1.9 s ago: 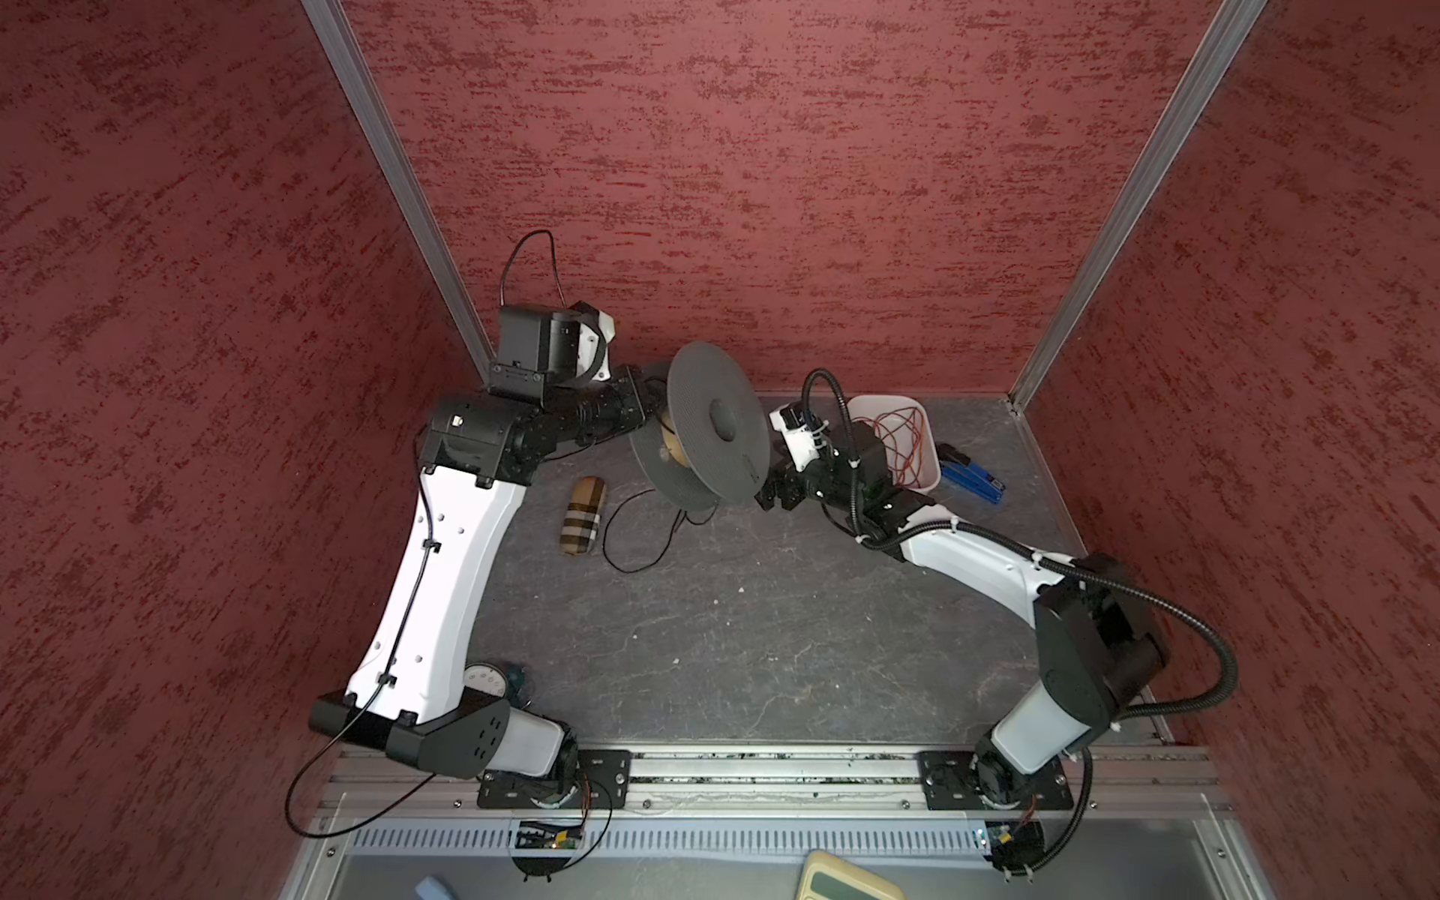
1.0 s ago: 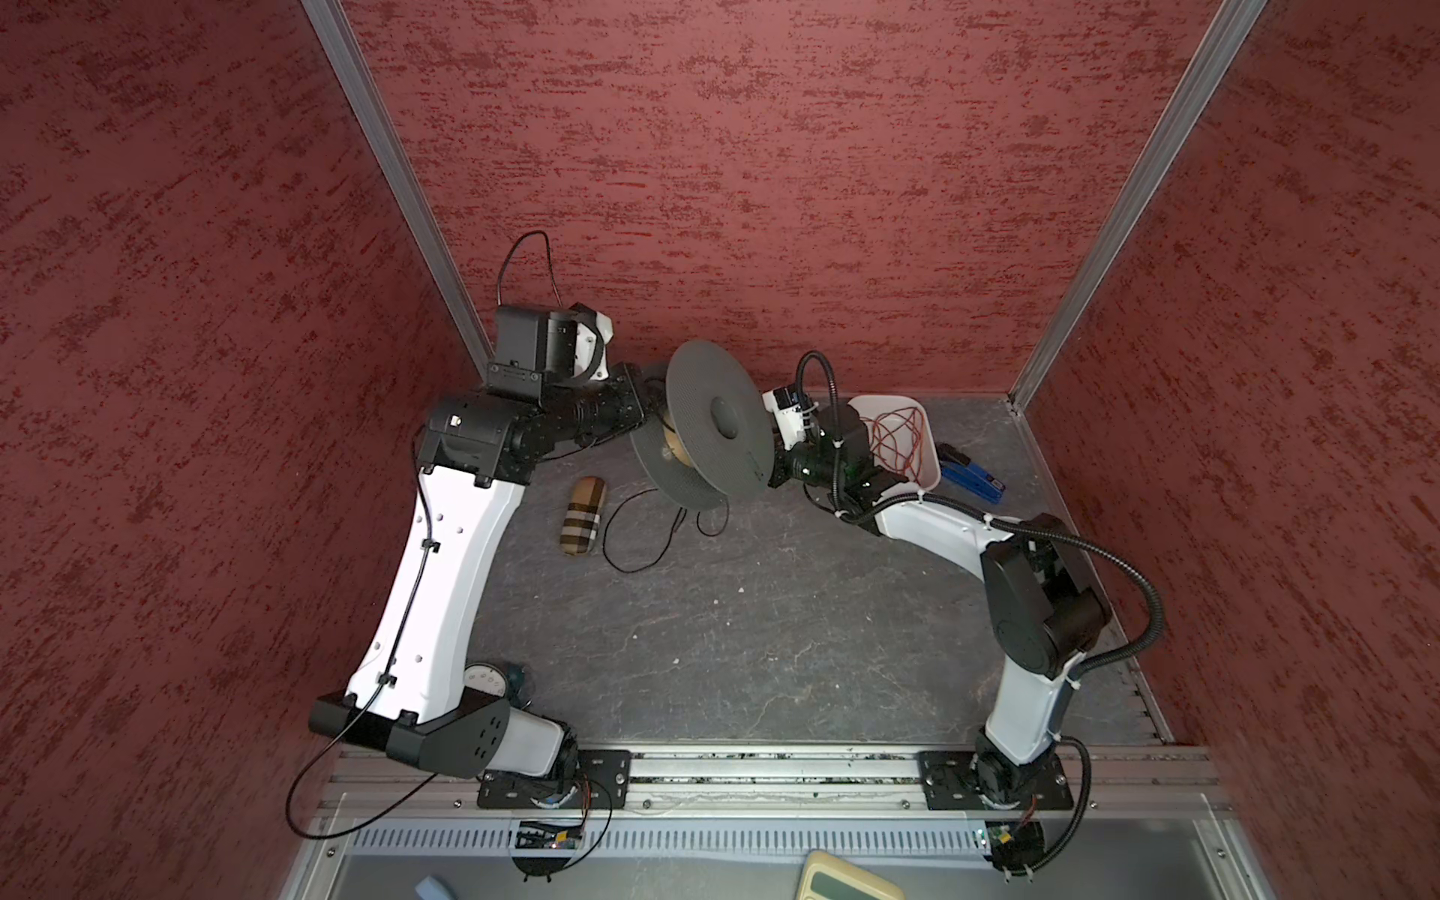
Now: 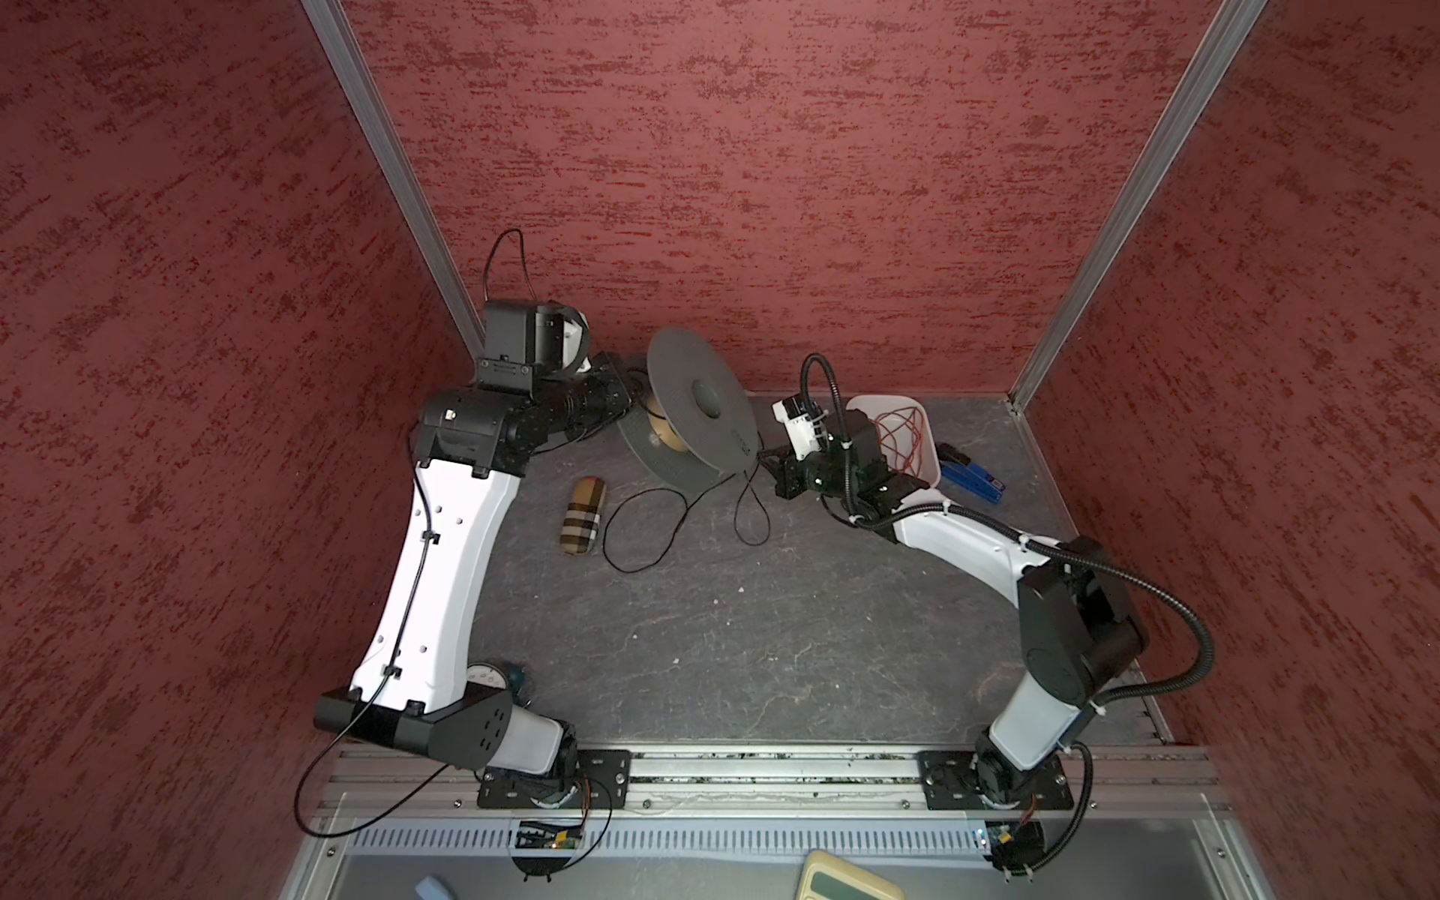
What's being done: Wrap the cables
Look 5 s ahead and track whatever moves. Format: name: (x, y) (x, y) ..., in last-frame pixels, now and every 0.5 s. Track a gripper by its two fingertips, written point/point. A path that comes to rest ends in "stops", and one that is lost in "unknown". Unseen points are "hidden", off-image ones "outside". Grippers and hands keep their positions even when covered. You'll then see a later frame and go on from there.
grey cable spool: (686, 414) (679, 420) (674, 429) (675, 441) (675, 447) (659, 453) (661, 455) (670, 457) (672, 461) (675, 466) (688, 475)
robot's left gripper: (639, 390)/(642, 388) (624, 401)/(627, 399) (626, 413)/(629, 410) (627, 426)/(630, 424) (629, 437)/(632, 434) (607, 446)/(610, 443) (623, 442)/(627, 439) (624, 439)/(627, 437) (640, 430)/(644, 429) (649, 431)/(653, 430) (661, 444)/(665, 443)
robot's right gripper: (757, 457)/(758, 456) (768, 478)/(769, 478) (746, 504)/(747, 503) (738, 493)/(739, 492) (732, 476)/(733, 475) (728, 500)/(729, 499) (710, 503)/(711, 502) (723, 475)/(724, 474) (713, 452)/(715, 450) (710, 448)/(715, 443) (717, 425)/(723, 419)

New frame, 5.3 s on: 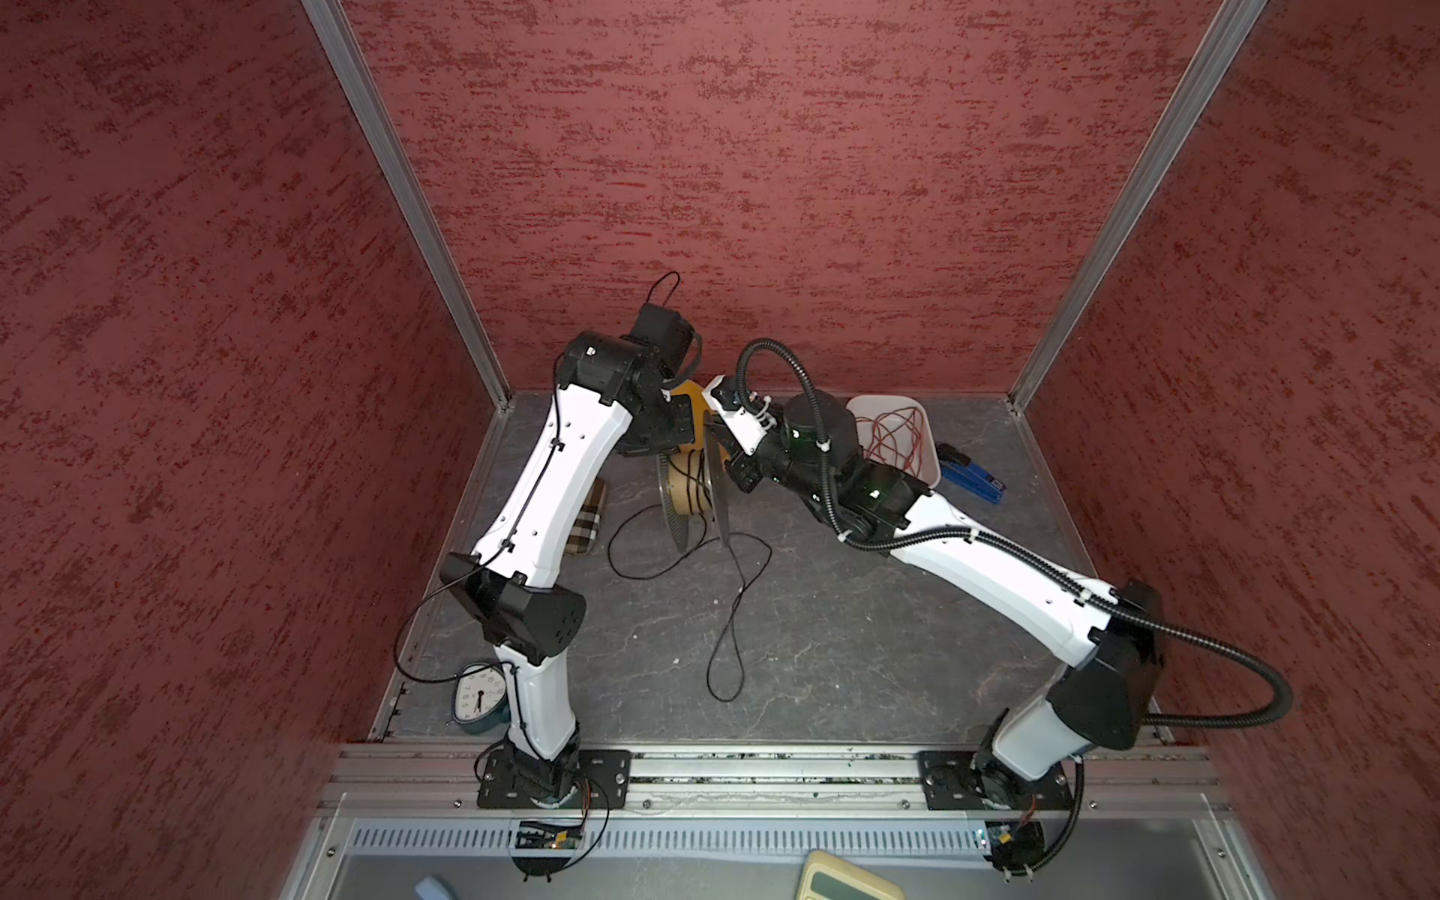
grey cable spool: (691, 479) (686, 477) (689, 476) (690, 471) (687, 461) (677, 448) (667, 457) (684, 459) (700, 463) stops
black cable: (700, 560) (698, 556) (697, 555) (695, 550) (692, 543) (686, 533) (682, 536) (682, 529) (700, 533) stops
robot's left gripper: (666, 446)/(670, 446) (660, 445)/(664, 444) (662, 442)/(666, 442) (663, 439)/(667, 438) (657, 434)/(661, 432) (634, 424)/(637, 422) (622, 442)/(625, 440) (643, 440)/(646, 438) (660, 440)/(663, 438) stops
robot's right gripper: (707, 427)/(713, 420) (739, 449)/(775, 423) (754, 510)/(787, 490) (732, 539)/(753, 526) (729, 537)/(733, 536) (734, 527)/(734, 526) (717, 533)/(717, 532) (736, 503)/(737, 502) (739, 486)/(744, 482) (744, 482)/(755, 472) (744, 495)/(773, 467)

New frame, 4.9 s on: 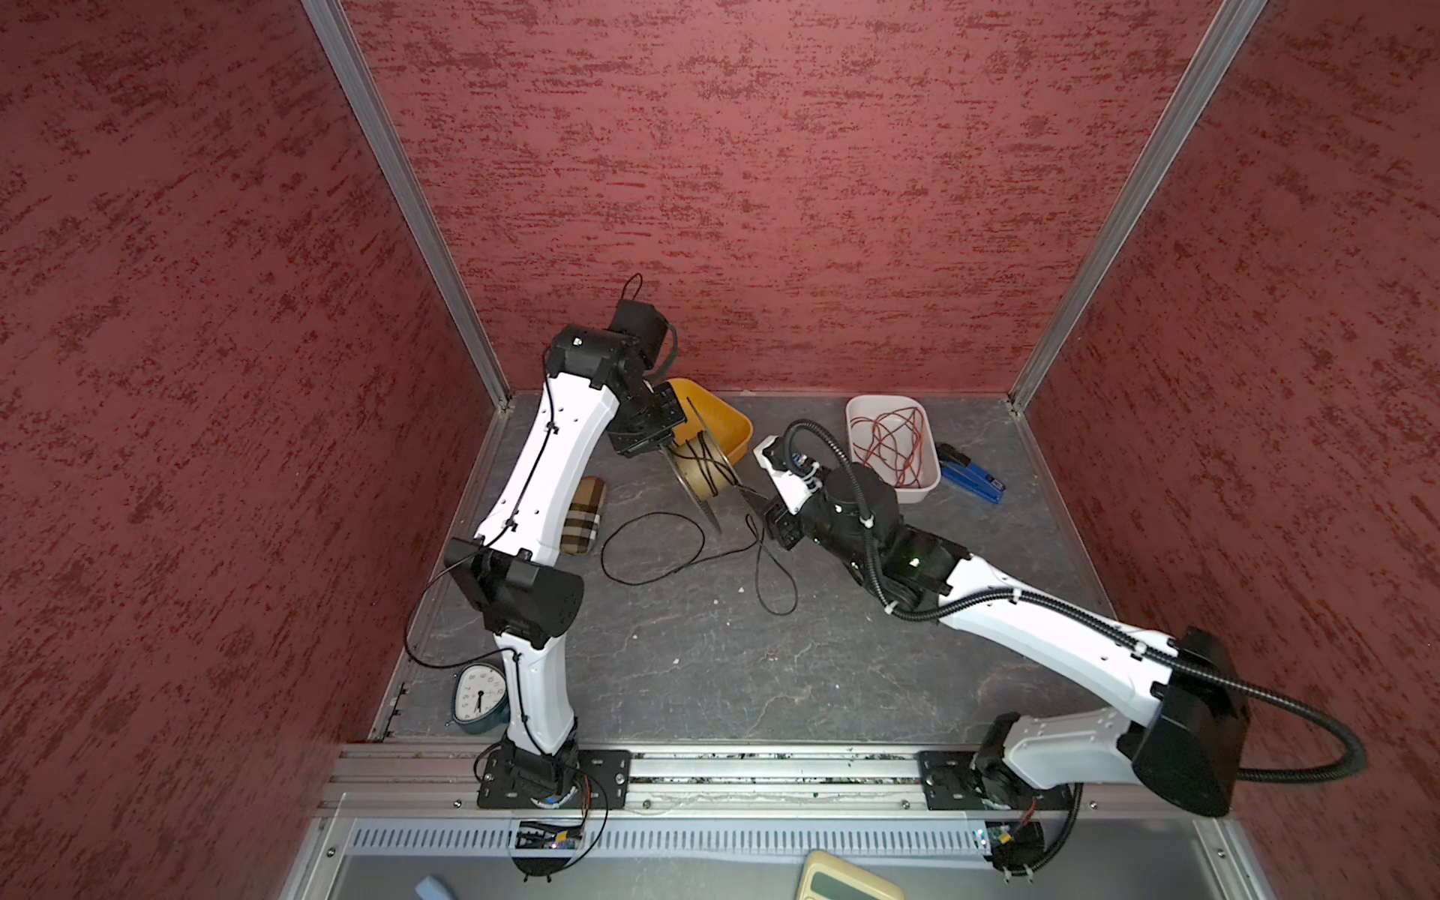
grey cable spool: (704, 466) (673, 468) (677, 454) (686, 444) (690, 442) (673, 437) (681, 451) (685, 466) (686, 481) stops
black cable: (704, 531) (698, 522) (691, 517) (682, 512) (678, 511) (677, 514) (683, 524) (688, 539) (693, 556) stops
robot's left gripper: (663, 444)/(666, 443) (640, 442)/(643, 441) (644, 426)/(648, 425) (649, 414)/(652, 412) (654, 415)/(657, 413) (628, 412)/(631, 409) (633, 434)/(636, 432) (654, 447)/(657, 446) (648, 454)/(651, 453) (648, 450)/(652, 449) (660, 450)/(664, 448)
robot's right gripper: (745, 490)/(774, 464) (766, 494)/(796, 475) (764, 508)/(793, 499) (751, 505)/(778, 497) (719, 478)/(737, 473) (728, 504)/(729, 504) (730, 521)/(731, 520) (748, 504)/(751, 501) (749, 488)/(765, 474) (742, 512)/(772, 501) (730, 529)/(756, 545)

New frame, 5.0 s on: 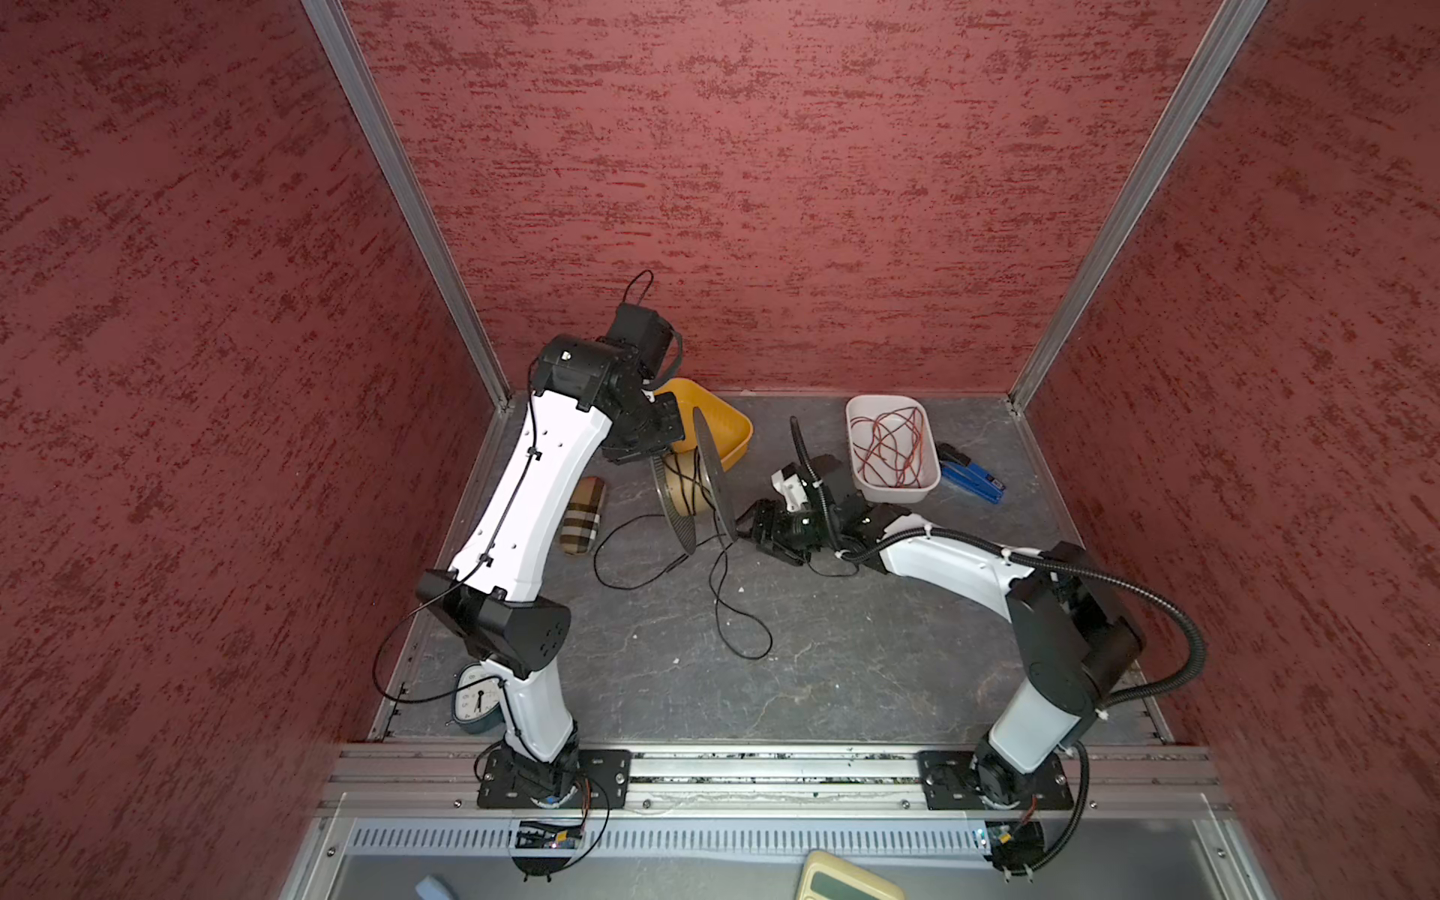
grey cable spool: (691, 479) (707, 475) (658, 434) (606, 433) (607, 446) (641, 457) (662, 462) (673, 465) (683, 467) (685, 462) (672, 458)
black cable: (693, 553) (699, 552) (731, 514) (770, 506) (784, 535) (791, 542) (794, 542) (794, 544) (796, 544) (791, 546) (777, 550)
robot's left gripper: (660, 450)/(664, 448) (677, 444)/(681, 443) (601, 389)/(604, 387) (533, 410)/(537, 408) (534, 421)/(538, 419) (609, 428)/(612, 427) (625, 433)/(628, 431) (637, 435)/(640, 434) (651, 437)/(654, 436) (649, 436)/(652, 434) (631, 431)/(635, 429)
robot's right gripper: (730, 529)/(756, 545) (722, 542)/(735, 557) (835, 511)/(835, 512) (967, 541)/(968, 542) (979, 516)/(999, 535) (883, 506)/(920, 525) (813, 519)/(842, 516) (792, 532)/(818, 522) (760, 531)/(785, 518) (763, 529)/(765, 528) (740, 541)/(741, 540)

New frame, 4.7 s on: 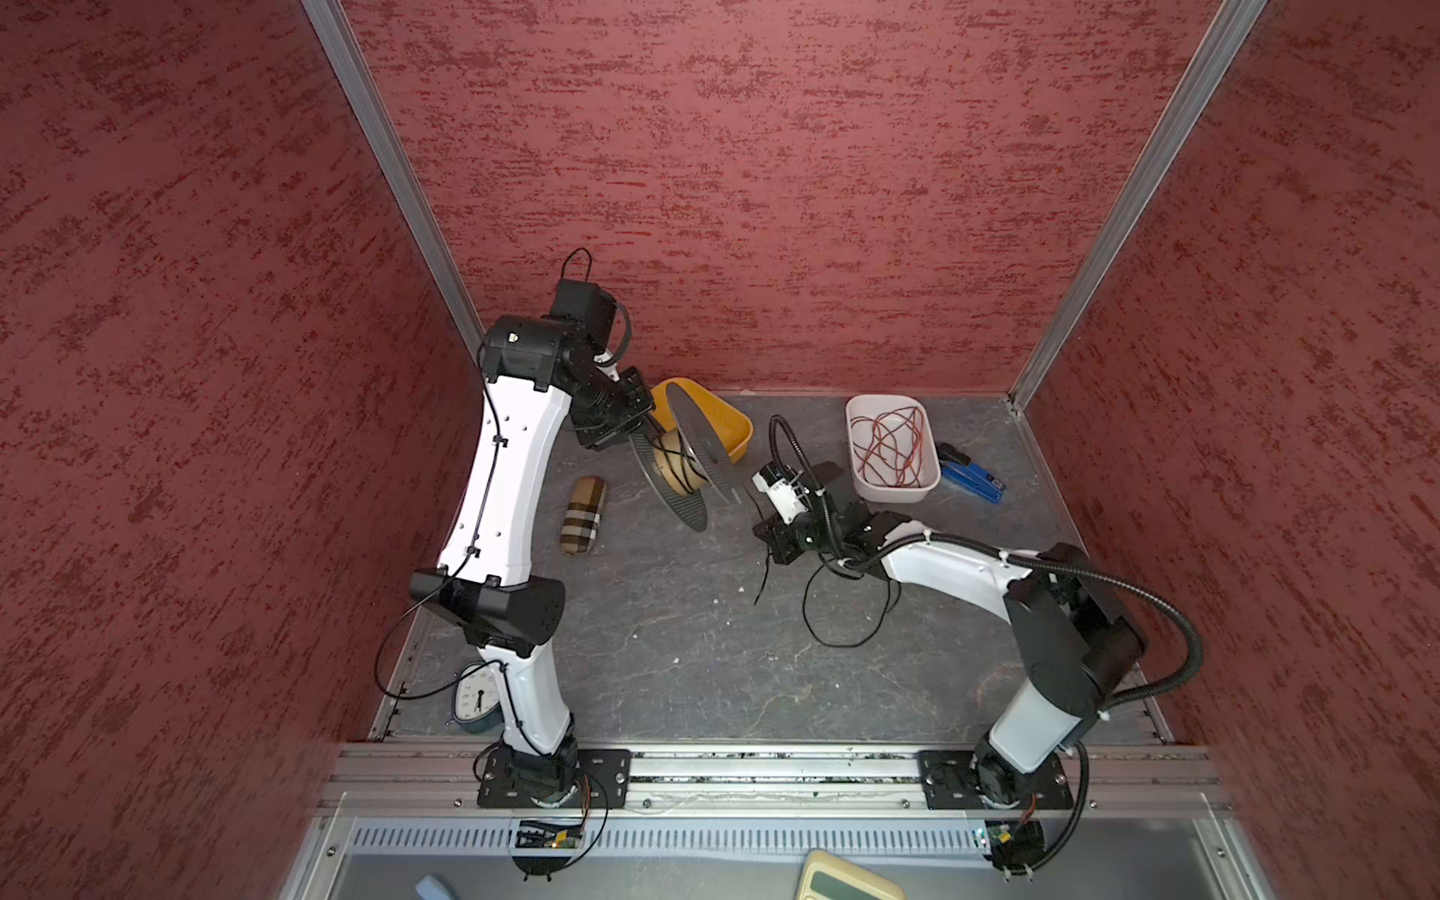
grey cable spool: (684, 459) (667, 458) (686, 477) (686, 482) (677, 484) (688, 486) (698, 489) (707, 491) stops
black cable: (788, 547) (772, 552) (772, 560) (771, 563) (758, 569) (765, 569) (771, 569) (777, 568) (780, 564) stops
robot's left gripper: (646, 433)/(649, 431) (624, 435)/(627, 433) (643, 455)/(647, 453) (647, 454)/(650, 453) (642, 456)/(646, 455) (647, 461)/(650, 460) (668, 459)/(672, 458) (684, 452)/(688, 452) (692, 455)/(696, 455) (698, 456)/(702, 456) (707, 457)/(710, 457)
robot's right gripper: (754, 532)/(755, 532) (733, 541)/(734, 540) (727, 514)/(728, 513) (725, 506)/(726, 505) (707, 533)/(708, 532) (719, 504)/(720, 503) (728, 478)/(730, 476) (737, 441)/(740, 439) (759, 420)/(764, 417) (757, 438)/(769, 434) (740, 440)/(769, 433)

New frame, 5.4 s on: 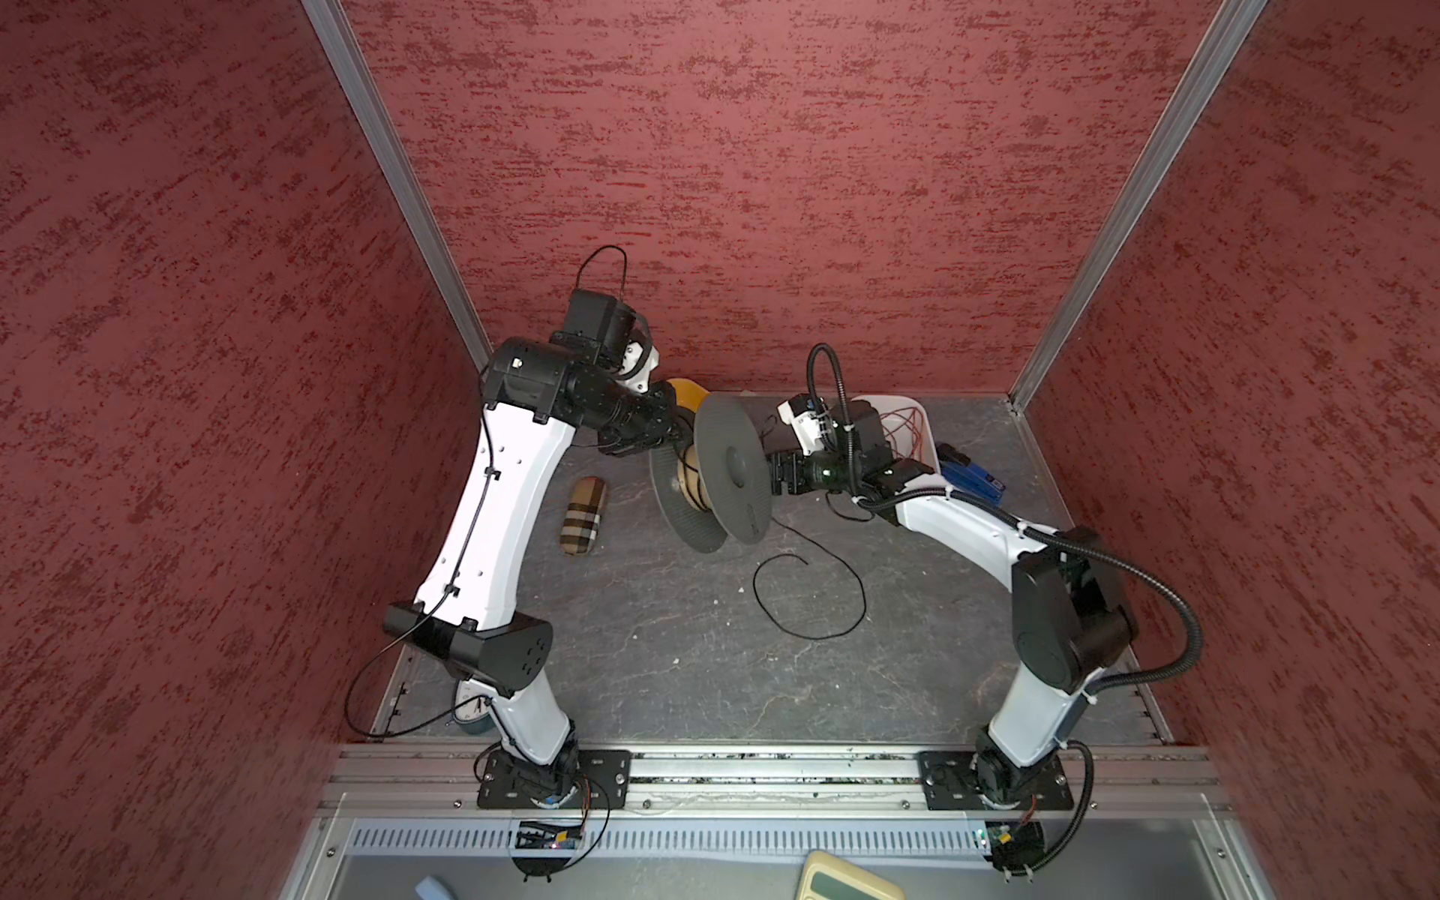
grey cable spool: (709, 472) (712, 470) (716, 467) (715, 458) (703, 443) (691, 428) (677, 422) (664, 419) (648, 415) (641, 414) (660, 422)
black cable: (785, 549) (781, 546) (781, 544) (779, 539) (767, 534) (756, 530) (750, 525) (744, 519) (744, 513) (758, 505) (764, 508)
robot's left gripper: (680, 438)/(683, 437) (679, 438)/(682, 436) (683, 436)/(686, 434) (674, 428)/(677, 426) (634, 395)/(637, 393) (646, 407)/(649, 404) (648, 408)/(650, 405) (647, 416)/(650, 413) (600, 406)/(603, 403) (586, 399)/(589, 396) (618, 398)/(621, 396)
robot's right gripper: (745, 469)/(773, 464) (758, 478)/(782, 469) (744, 483)/(759, 479) (747, 486)/(747, 486) (761, 507)/(775, 503) (734, 476)/(757, 468) (699, 472)/(714, 468) (698, 469)/(698, 469) (743, 493)/(744, 492) (769, 515)/(770, 514) (750, 518)/(750, 517)

